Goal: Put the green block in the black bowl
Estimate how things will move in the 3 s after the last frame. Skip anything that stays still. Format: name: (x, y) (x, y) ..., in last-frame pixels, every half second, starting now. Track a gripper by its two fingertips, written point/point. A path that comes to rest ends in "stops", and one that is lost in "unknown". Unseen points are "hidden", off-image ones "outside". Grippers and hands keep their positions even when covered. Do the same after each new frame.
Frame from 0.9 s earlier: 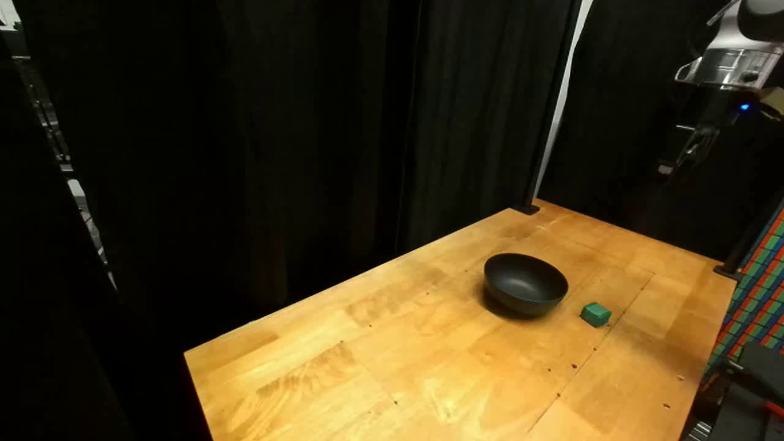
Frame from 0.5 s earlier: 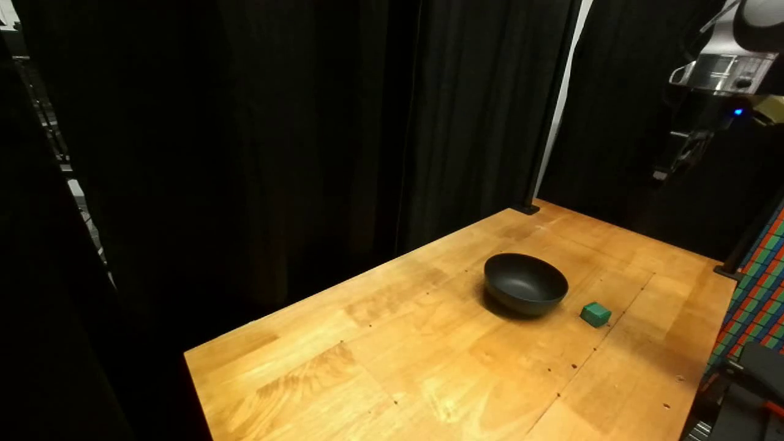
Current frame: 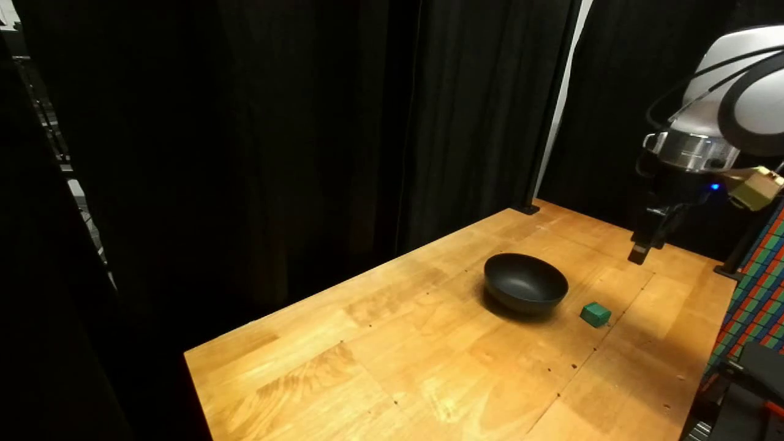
green block: (595, 315) (595, 315) (595, 315) (595, 315) (595, 315) (589, 296) (579, 270)
gripper: (655, 247)/(637, 262) (622, 274)/(602, 289) (615, 299)/(593, 315) (616, 306)/(592, 322) (608, 316)/(592, 326) (607, 298)/(594, 305) (596, 268)/(583, 274)

